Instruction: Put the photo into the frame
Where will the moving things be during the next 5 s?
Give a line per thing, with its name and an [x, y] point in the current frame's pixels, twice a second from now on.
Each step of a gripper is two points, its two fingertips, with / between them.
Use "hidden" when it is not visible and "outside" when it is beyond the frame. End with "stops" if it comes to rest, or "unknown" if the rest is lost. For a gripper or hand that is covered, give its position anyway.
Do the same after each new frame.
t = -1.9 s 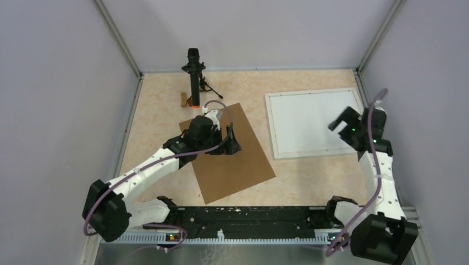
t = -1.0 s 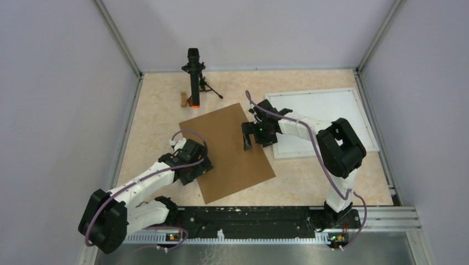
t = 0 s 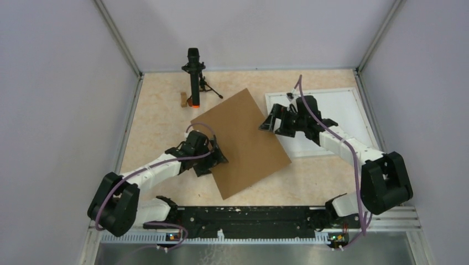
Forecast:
brown backing board: [237, 141] [253, 142] [254, 138] [253, 135] [258, 122] [291, 96] [346, 79] [365, 86] [350, 92] [316, 101] [302, 106]
white picture frame: [318, 122] [318, 122] [318, 122] [318, 122] [318, 122] [318, 122] [318, 122] [318, 122] [307, 125] [286, 133] [284, 137]
robot's left gripper: [212, 171]/[227, 161] [223, 167]/[238, 157] [226, 164]/[239, 154] [224, 163]/[239, 154] [223, 157]/[239, 151] [223, 137]/[238, 134] [256, 125]/[269, 121] [262, 128]/[273, 125] [261, 132]/[265, 130] [235, 158]/[237, 155] [260, 176]/[262, 172]
robot's right gripper: [259, 128]/[273, 132] [275, 137]/[290, 141] [273, 129]/[283, 132] [273, 134]/[275, 136] [276, 141]/[276, 141] [304, 97]/[305, 97] [350, 105]/[351, 106] [364, 114]/[364, 114] [358, 115]/[359, 115] [320, 119]/[321, 119] [313, 117]/[313, 117]

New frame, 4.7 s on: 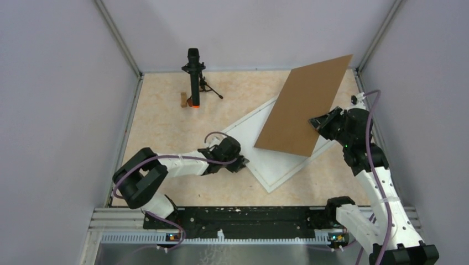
brown backing board: [299, 105] [304, 107] [306, 106] [306, 104] [305, 102] [292, 96] [277, 89] [269, 89] [267, 88] [266, 94] [270, 107]
robot's left gripper: [246, 165]/[248, 162] [250, 182]/[258, 173] [221, 143]/[238, 140] [230, 130]/[245, 133] [236, 131]/[248, 133] [230, 132]/[247, 134] [212, 103]/[222, 102] [224, 111]/[223, 110] [229, 118]/[229, 118] [230, 111]/[230, 111] [237, 110]/[237, 110]
robot's right gripper: [311, 119]/[311, 119] [316, 119]/[316, 119] [316, 121]/[316, 122] [316, 121]/[316, 121] [318, 120]/[318, 120] [314, 115]/[314, 115] [298, 114]/[298, 114] [296, 116]/[296, 116] [294, 118]/[294, 118] [294, 120]/[308, 126] [327, 137]/[344, 152]

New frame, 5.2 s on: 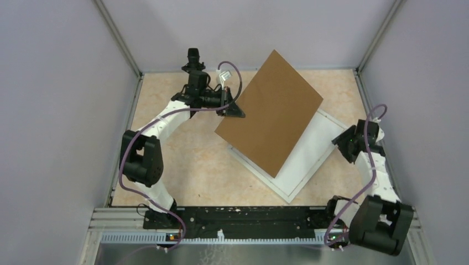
brown backing board: [273, 113] [272, 117] [274, 119] [277, 118] [280, 122] [281, 124] [281, 125] [281, 129] stops
white picture frame: [288, 139] [287, 136] [284, 134] stops
robot's left gripper: [244, 114]/[244, 114] [245, 115]/[245, 115] [247, 118]/[247, 118] [250, 116]/[250, 116] [252, 119]/[252, 119] [252, 122]/[252, 122] [253, 125]/[253, 125] [253, 130]/[253, 130] [254, 135]/[254, 135] [254, 132]/[254, 132] [251, 136]/[255, 135]
robot's right gripper: [335, 143]/[343, 153] [329, 141]/[331, 144] [322, 134]/[327, 139] [325, 128]/[331, 136] [330, 130]/[332, 133] [327, 132]/[328, 134] [327, 131]/[327, 132] [326, 131]/[327, 132] [324, 134]/[325, 135] stops

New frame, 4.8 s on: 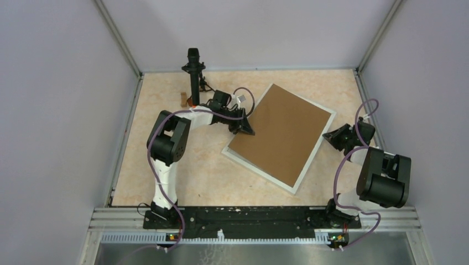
robot's left gripper: [252, 135]/[255, 134] [249, 136]/[258, 136] [247, 135]/[261, 137] [246, 134]/[262, 138] [246, 134]/[263, 138] [246, 133]/[262, 138] [246, 133]/[263, 138] [245, 132]/[262, 137] [243, 133]/[259, 137] [242, 131]/[258, 133] [238, 127]/[254, 130]
robot's right gripper: [323, 135]/[324, 136] [323, 135]/[324, 136] [323, 135]/[324, 136] [323, 135]/[324, 136] [323, 135]/[324, 136] [323, 135]/[324, 136] [323, 135]/[323, 136] [322, 135]/[323, 135] [319, 135]/[319, 136] [316, 136]/[316, 136] [314, 136]/[315, 137]

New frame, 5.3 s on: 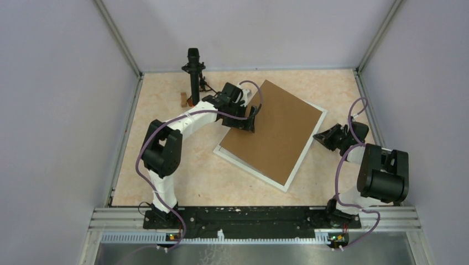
robot's left gripper: [237, 127]/[254, 131] [233, 127]/[250, 131] [235, 124]/[252, 128] [240, 135]/[256, 137] [251, 139]/[266, 141] [264, 144]/[277, 144] stops
robot's right gripper: [314, 136]/[314, 137] [314, 136]/[314, 137] [314, 136]/[314, 137] [311, 134]/[316, 138] [287, 138]/[290, 141] [295, 138]/[299, 141] [305, 141]/[312, 147] [302, 141]/[308, 145] [301, 141]/[306, 145] [294, 140]/[298, 143] [290, 139]/[300, 145]

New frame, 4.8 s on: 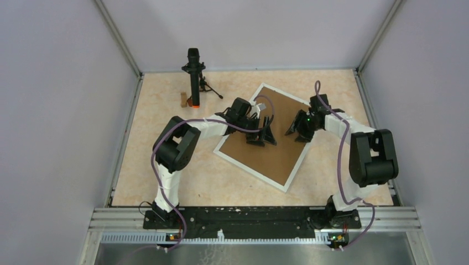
robot's left gripper: [265, 146]/[276, 144] [265, 146]/[276, 144] [265, 146]/[276, 144] [265, 146]/[276, 144] [258, 142]/[272, 142] [233, 110]/[244, 110] [234, 124]/[240, 124] stops
robot's right gripper: [287, 134]/[295, 140] [289, 165]/[295, 169] [289, 165]/[294, 167] [288, 165]/[292, 168] [288, 142]/[300, 149] [318, 114]/[324, 118] [317, 118]/[320, 120] [315, 119]/[318, 122] [321, 125]/[324, 127] stops

